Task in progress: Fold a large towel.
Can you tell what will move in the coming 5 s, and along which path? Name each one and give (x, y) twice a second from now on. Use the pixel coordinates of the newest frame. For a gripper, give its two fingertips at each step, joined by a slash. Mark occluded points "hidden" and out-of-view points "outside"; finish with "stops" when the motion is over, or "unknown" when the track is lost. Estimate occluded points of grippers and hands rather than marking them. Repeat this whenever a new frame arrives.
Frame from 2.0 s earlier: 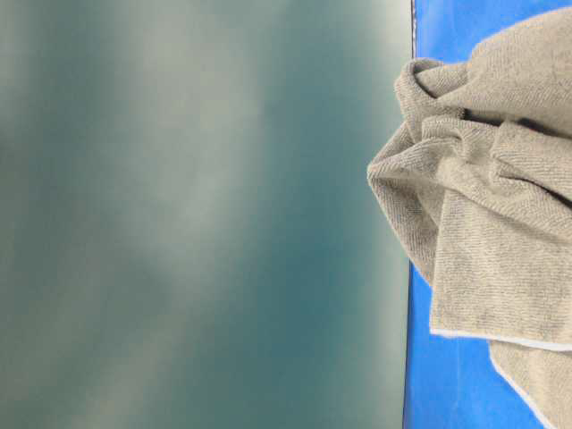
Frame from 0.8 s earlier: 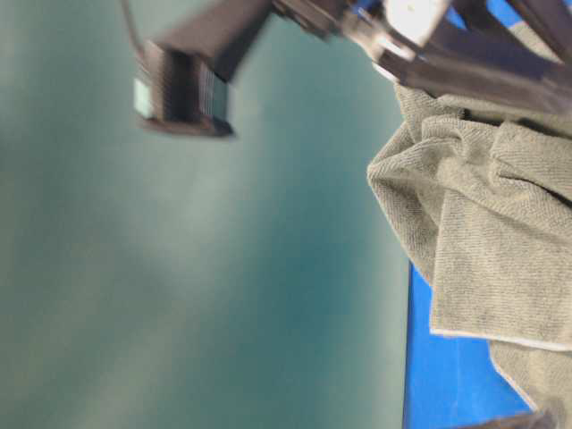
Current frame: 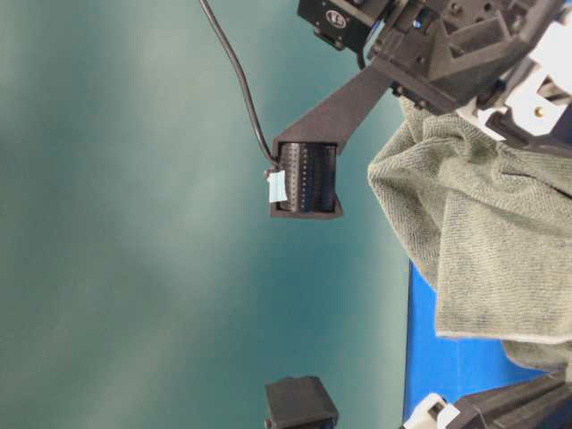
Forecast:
large beige towel: (499, 206) (476, 237) (304, 240) (253, 235) (289, 225) (325, 215) (387, 211) (422, 214) (497, 232) (519, 238) (520, 240)
right gripper: outside (413, 157)/(416, 147) outside outside outside (61, 20)/(64, 13) (166, 23)/(170, 16) (236, 7)/(239, 4) outside outside outside
left gripper: (565, 374)/(570, 384) outside outside outside outside outside (200, 381)/(207, 390) (228, 412)/(235, 418) outside outside outside

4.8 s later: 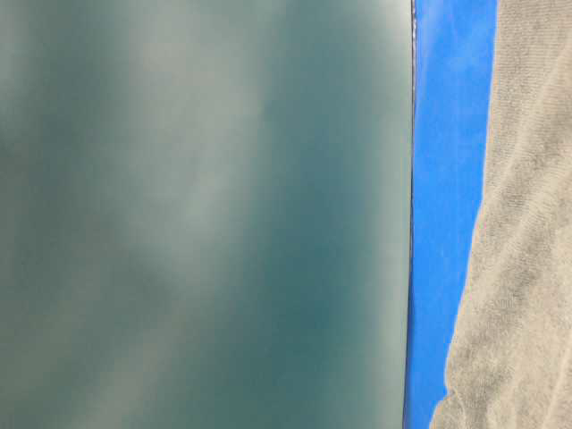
large beige towel: (520, 240) (520, 240) (520, 240) (520, 240) (521, 242) (493, 228) (436, 214) (354, 245) (355, 249) (368, 93) (418, 38)
right gripper: outside outside outside (527, 11)/(531, 3) (531, 13)/(534, 5) (444, 18)/(447, 11) (295, 18)/(298, 11) (201, 63)/(205, 56) (184, 125)/(188, 119) (191, 100)/(194, 95) outside

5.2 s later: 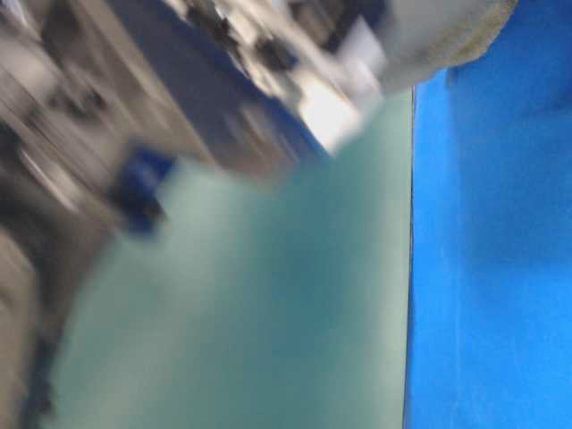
large beige towel: (442, 31) (496, 130) (496, 154) (496, 174) (505, 172) (505, 172) (505, 171) (507, 169) (496, 168) (466, 170) (468, 175)
right gripper: outside (349, 217)/(352, 212) (351, 223)/(356, 217) (287, 210)/(292, 204) (193, 135)/(200, 130) (204, 58)/(212, 53) (354, 81)/(363, 74) (442, 91)/(448, 83) (429, 90)/(433, 81) (362, 83)/(367, 75) (374, 65)/(380, 58)
left gripper: outside outside outside outside (217, 376)/(230, 387) (179, 344)/(190, 349) (314, 274)/(321, 278) (410, 249)/(418, 257) (405, 252)/(413, 262) (343, 265)/(351, 272) (316, 273)/(324, 280)

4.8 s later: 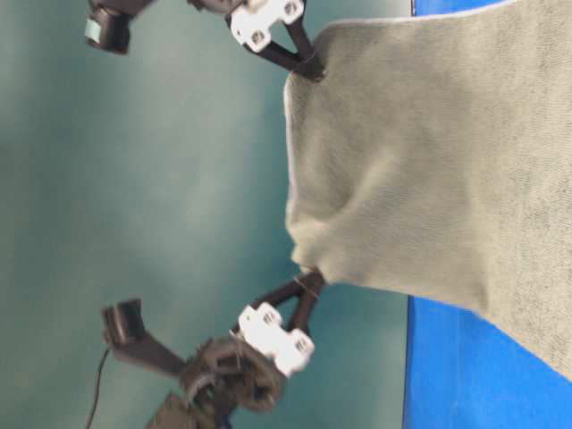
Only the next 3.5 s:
large beige towel: (447, 170) (498, 182) (538, 191) stops
right gripper: (318, 80)/(324, 73) (455, 43)/(459, 35) (563, 13)/(567, 5) outside outside outside outside outside

